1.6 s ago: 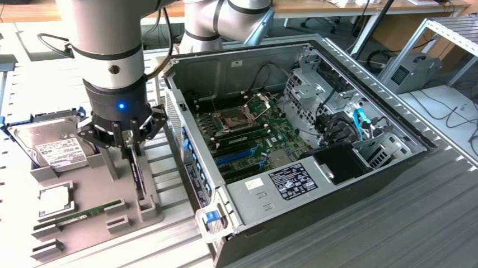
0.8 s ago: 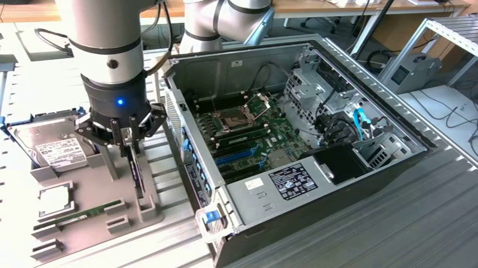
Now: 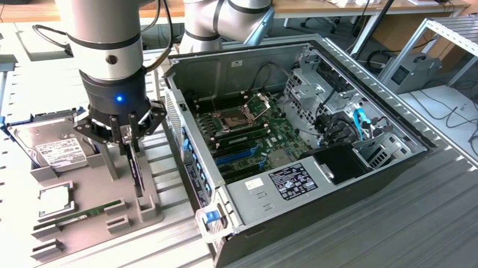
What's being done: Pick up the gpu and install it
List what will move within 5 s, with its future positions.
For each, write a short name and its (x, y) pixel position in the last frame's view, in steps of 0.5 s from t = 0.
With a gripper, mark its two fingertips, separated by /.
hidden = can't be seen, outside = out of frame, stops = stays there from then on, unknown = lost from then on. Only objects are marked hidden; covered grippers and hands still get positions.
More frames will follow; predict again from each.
black graphics card: (134, 165) (133, 163) (133, 162) (133, 161) (132, 160) (132, 159) (131, 158) (131, 157) stops
gripper: (136, 149)/(125, 152) (136, 148)/(125, 151) (135, 147)/(125, 150) (135, 146)/(125, 149) (135, 145)/(124, 147) (134, 144)/(124, 146) (134, 143)/(123, 145) (134, 142)/(123, 144) stops

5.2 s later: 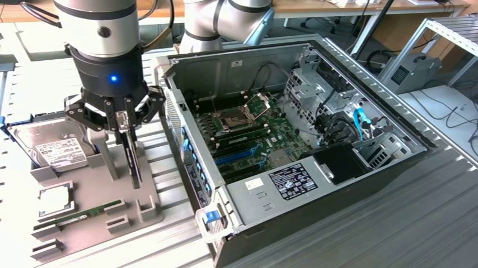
black graphics card: (130, 153) (130, 152) (130, 151) (129, 150) (129, 149) (129, 147) (128, 146) (128, 145) (127, 143) stops
gripper: (133, 138)/(122, 141) (133, 137)/(121, 139) (132, 136)/(121, 139) (132, 135)/(121, 138) (132, 135)/(121, 137) (131, 133)/(120, 135) (131, 131)/(120, 134) (131, 130)/(119, 132) stops

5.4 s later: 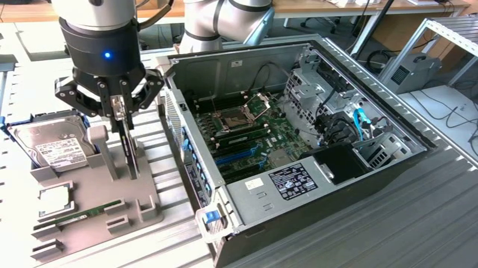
black graphics card: (126, 140) (126, 139) (126, 139) (125, 137) (125, 136) (125, 135) (125, 133) (124, 132) (124, 130) stops
gripper: (130, 127)/(118, 129) (129, 126)/(118, 128) (129, 125)/(117, 127) (129, 124)/(117, 127) (129, 123)/(117, 125) (128, 122)/(116, 124) (128, 121)/(116, 123) (128, 119)/(115, 121) (127, 118)/(115, 120) stops

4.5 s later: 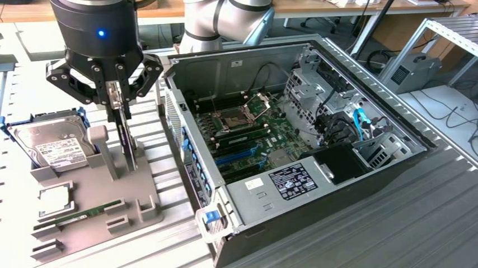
black graphics card: (123, 129) (123, 127) (122, 126) (122, 124) (122, 123) (121, 121) (121, 120) (120, 118) (120, 117) (119, 115) (118, 112)
gripper: (127, 117)/(114, 119) (126, 115)/(114, 117) (126, 114)/(114, 116) (126, 113)/(113, 115) (125, 112)/(113, 114) (125, 110)/(112, 112) (124, 108)/(112, 110) (124, 106)/(111, 108) (123, 105)/(110, 107) stops

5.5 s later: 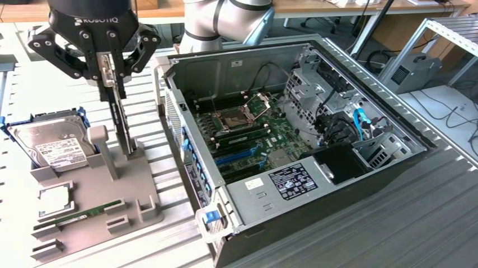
black graphics card: (117, 108) (117, 99) (124, 98) (128, 96) (131, 95) (134, 95) (136, 94) (139, 93) (142, 93) (144, 92) (146, 92)
gripper: (122, 99)/(109, 101) (119, 87)/(104, 89) (127, 85)/(113, 87) (130, 85)/(116, 86) (134, 84)/(121, 86) (138, 83)/(124, 85) (140, 83)/(127, 85) (142, 83)/(129, 84) (144, 82)/(131, 84) stops

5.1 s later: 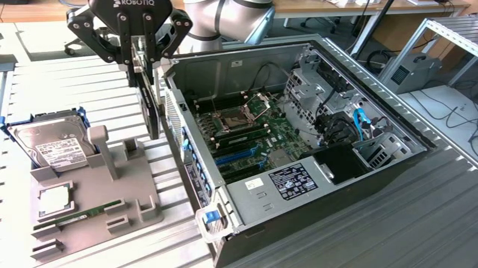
black graphics card: (146, 92) (149, 91) (151, 91) (153, 90) (154, 90) (156, 89) (158, 89) (161, 89) (163, 88) (166, 88) (169, 87)
gripper: (148, 82)/(135, 83) (150, 82)/(137, 83) (152, 81)/(139, 83) (154, 81)/(142, 82) (156, 81)/(144, 82) (158, 80)/(146, 82) (160, 80)/(147, 82) (162, 80)/(149, 81) (164, 79)/(151, 81) (165, 79)/(153, 81) (168, 79)/(156, 80)

